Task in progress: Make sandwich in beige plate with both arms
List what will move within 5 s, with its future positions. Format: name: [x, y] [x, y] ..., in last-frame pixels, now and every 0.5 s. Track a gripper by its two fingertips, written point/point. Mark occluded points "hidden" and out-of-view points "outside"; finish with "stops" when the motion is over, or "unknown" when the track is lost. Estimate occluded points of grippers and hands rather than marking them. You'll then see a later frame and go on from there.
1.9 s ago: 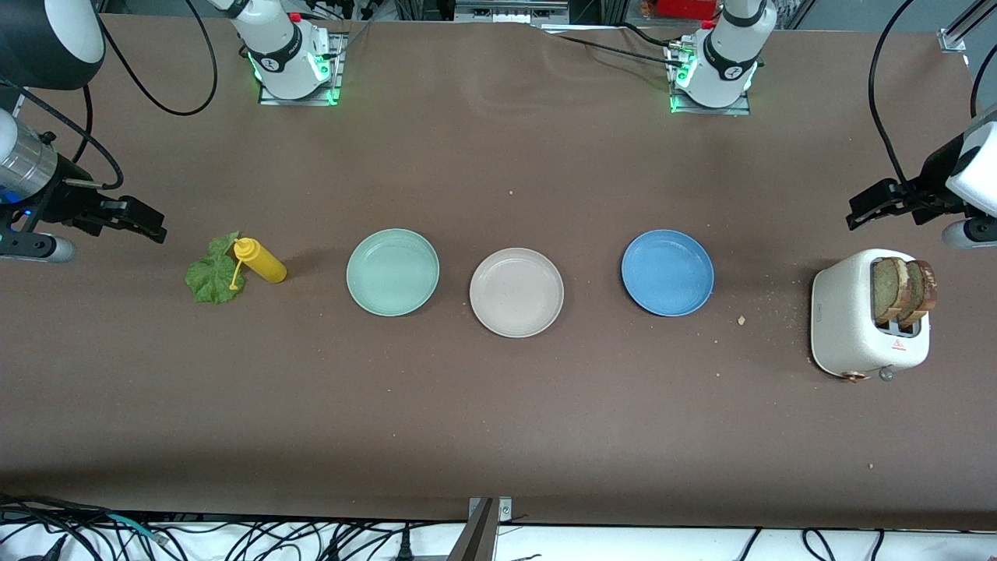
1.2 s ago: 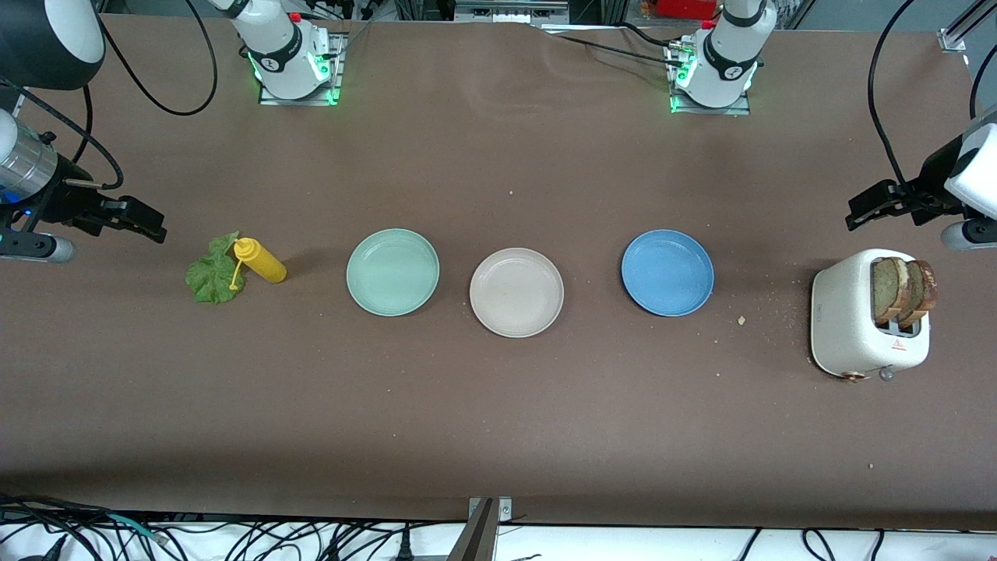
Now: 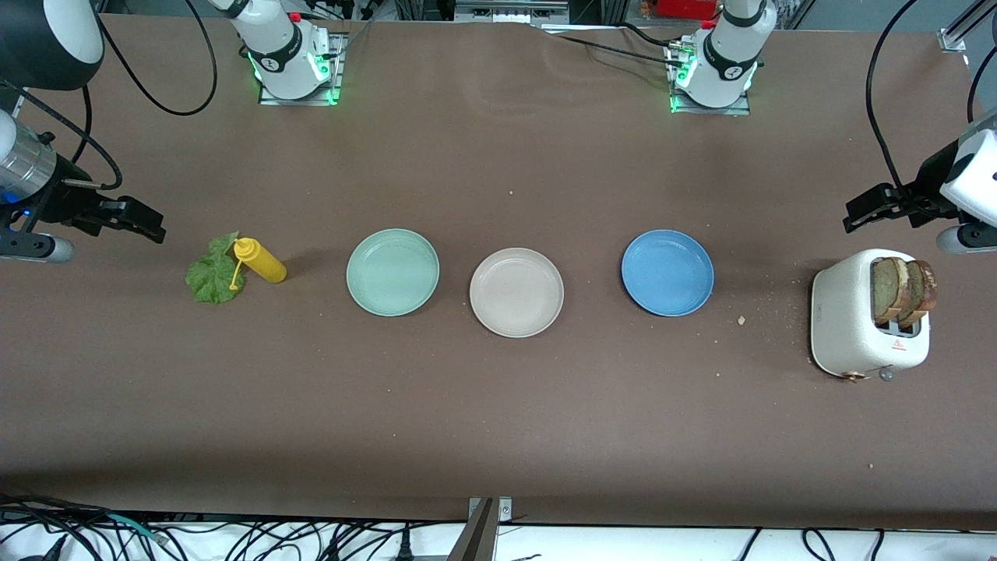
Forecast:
robot's left gripper: [847, 226]/[908, 221] [846, 226]/[907, 221] [846, 226]/[906, 222] [844, 226]/[905, 222] [842, 226]/[903, 222] [842, 227]/[903, 222] [841, 228]/[902, 224] [841, 229]/[902, 224] [853, 245]/[912, 242] [856, 272]/[912, 272] [861, 277]/[914, 279]

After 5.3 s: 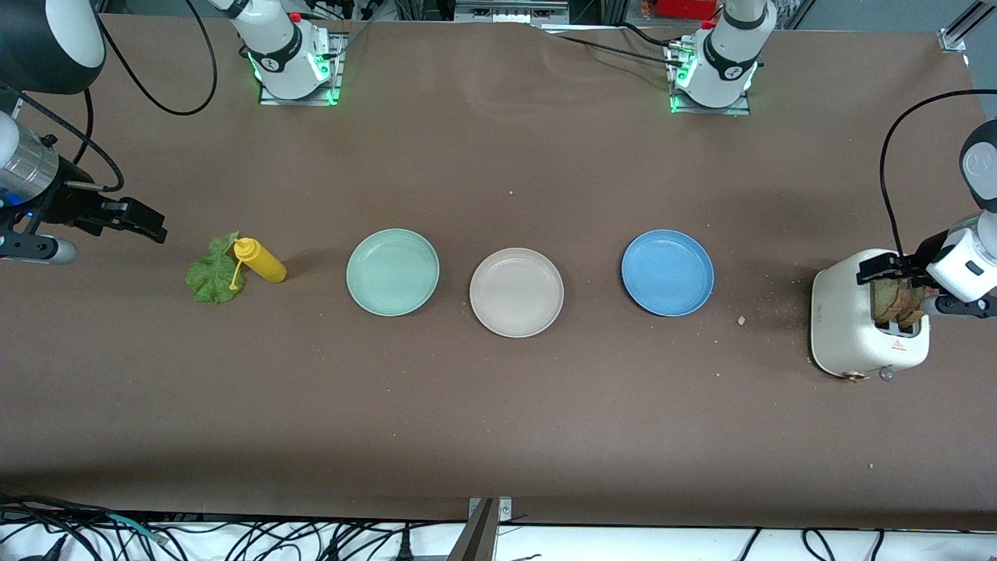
bread slice: [886, 290] [886, 290] [886, 290] [888, 289] [898, 286] [905, 280] [770, 278] [632, 277] [555, 275] [524, 279] [527, 294]
robot's left gripper: [860, 279]/[911, 281] [863, 284]/[912, 286] [856, 289]/[901, 291] [872, 290]/[888, 291] [907, 283]/[915, 285] [923, 272]/[929, 274] [788, 280]/[792, 282] [636, 277]/[638, 279] [551, 278]/[553, 279] [530, 280]/[536, 284] [548, 304]/[570, 317]

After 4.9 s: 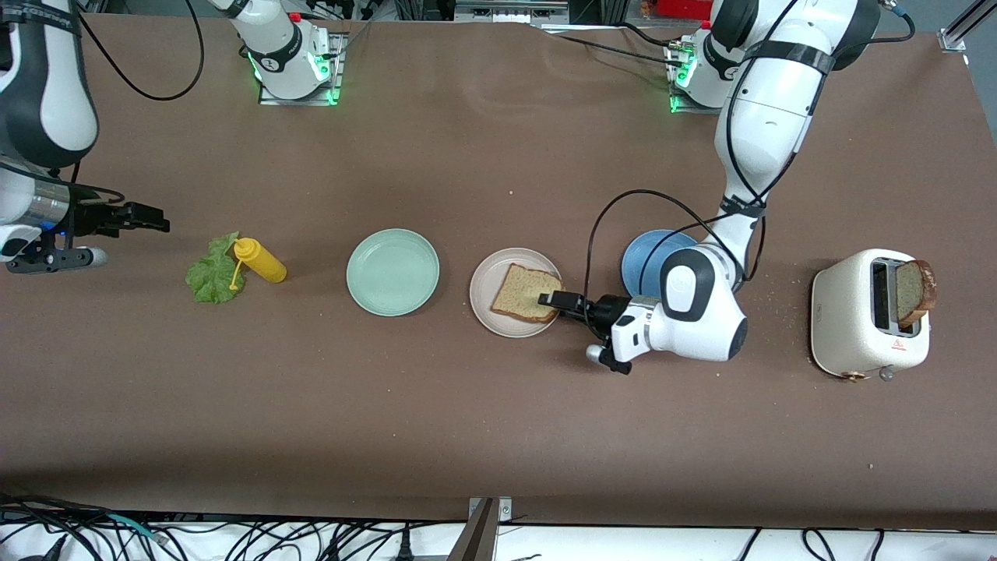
bread slice: [913, 291] [913, 291] hidden hidden [913, 291] [913, 291] [913, 291] [915, 292] [922, 295] [937, 303] [881, 300]
yellow mustard bottle: [260, 260] [260, 260] [260, 260] [260, 260] [260, 260] [260, 260] [258, 271] [270, 295] [314, 307] [377, 296] [413, 276]
robot's left gripper: [540, 299]/[559, 310] [602, 327]/[631, 339] [710, 341]/[751, 353] [798, 330]/[846, 339] [836, 320]/[891, 330] [882, 307]/[938, 322] [889, 300]/[939, 317] [899, 288]/[939, 299] [927, 297]/[935, 299] [956, 299]/[961, 301] [894, 293]/[898, 295]
robot's right gripper: [119, 232]/[165, 227] [157, 240]/[184, 208] [196, 240]/[206, 200] [225, 254]/[233, 214] [240, 272]/[250, 232] [255, 279]/[266, 242] [272, 282]/[277, 265] [279, 305]/[281, 298] [314, 312]/[316, 308] [361, 301]/[363, 297] [403, 275]/[405, 272]

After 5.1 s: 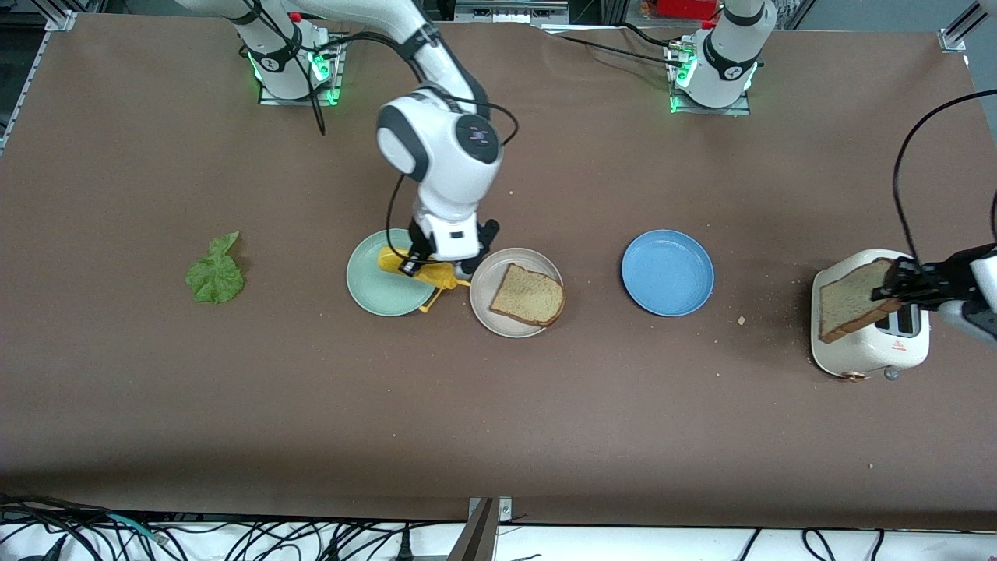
bread slice: [862, 299] [786, 304] [762, 307] [768, 301] [757, 283] [737, 274] [725, 274] [715, 273] stops
yellow mustard bottle: [421, 270] [446, 270] [437, 271] [373, 283] [295, 293] [256, 290] [250, 274] [262, 262] [267, 262] [272, 263] [276, 263]
robot's left gripper: [869, 296]/[873, 298] [794, 302]/[797, 304] [772, 305]/[775, 307] [778, 297]/[781, 299] [762, 284]/[765, 285] [748, 274]/[751, 275] [736, 276]/[739, 276] [728, 277]/[730, 277] stops
robot's right gripper: [411, 272]/[413, 270] [434, 272]/[436, 270] [425, 275]/[426, 273] [363, 285]/[365, 281] [288, 297]/[290, 293] [259, 299]/[260, 295] [261, 270]/[262, 266] [279, 263]/[279, 259] [283, 265]/[284, 261] [287, 266]/[288, 262] [295, 266]/[295, 263]

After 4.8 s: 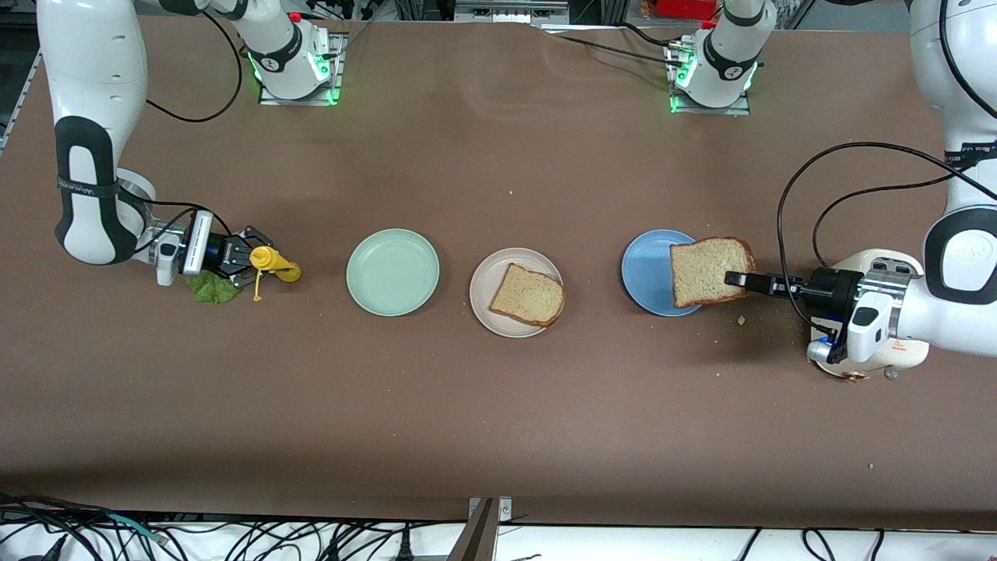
green lettuce leaf: [215, 273] [215, 273] [215, 273] [215, 273] [215, 273] [216, 271] [221, 265] [211, 260] [204, 242] [265, 239] [406, 260]
robot's right gripper: [290, 266]/[291, 263] [293, 272]/[295, 259] [257, 284]/[267, 245] [202, 275]/[220, 238] [174, 269]/[209, 254] [191, 270]/[227, 269] [214, 270]/[229, 269] [211, 267]/[216, 267] [180, 247]/[185, 247] [267, 240]/[272, 241] [399, 264]/[404, 268]

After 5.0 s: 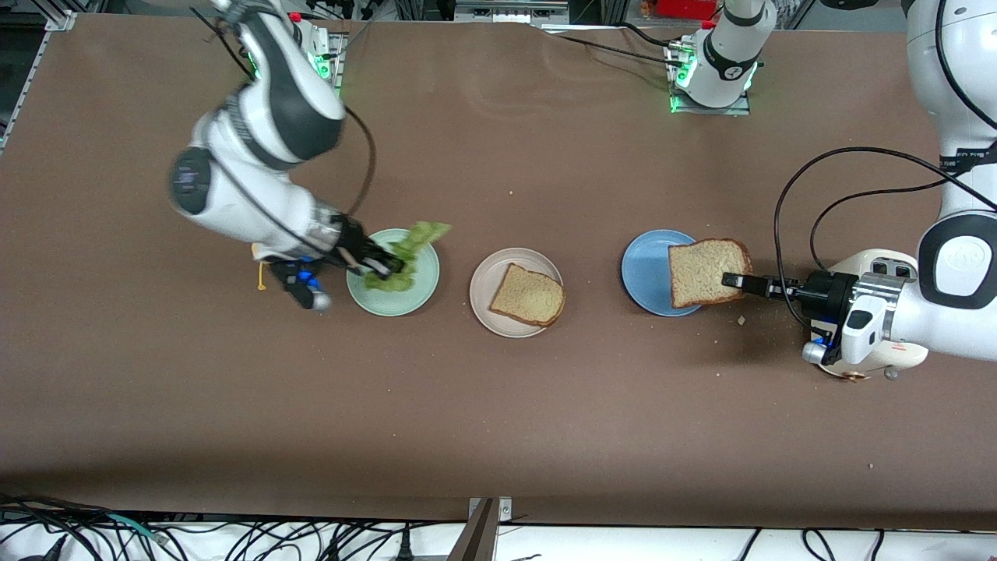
bread slice: [710, 273] [710, 273] [706, 274] [706, 274] [702, 274] [689, 274] [644, 276] [594, 274] [554, 272] [528, 270] [527, 276]
green lettuce leaf: [402, 259] [507, 289] [533, 287] [533, 285] [527, 296] stops
robot's left gripper: [723, 277]/[725, 277] [723, 277]/[724, 277] [720, 278]/[721, 278] [719, 278]/[721, 278] [718, 279]/[720, 279] [707, 279]/[708, 279] [657, 280]/[658, 281] [609, 276]/[611, 278] [554, 273]/[557, 274] [535, 272]/[538, 273] [535, 278]/[537, 279]
robot's right gripper: [394, 263]/[398, 267] [497, 290]/[499, 294] [520, 285]/[522, 290] [520, 282]/[522, 287] [514, 272]/[523, 298] [496, 266]/[510, 304] [385, 228]/[416, 264] [215, 232]/[261, 252] [127, 256]/[181, 260] stops

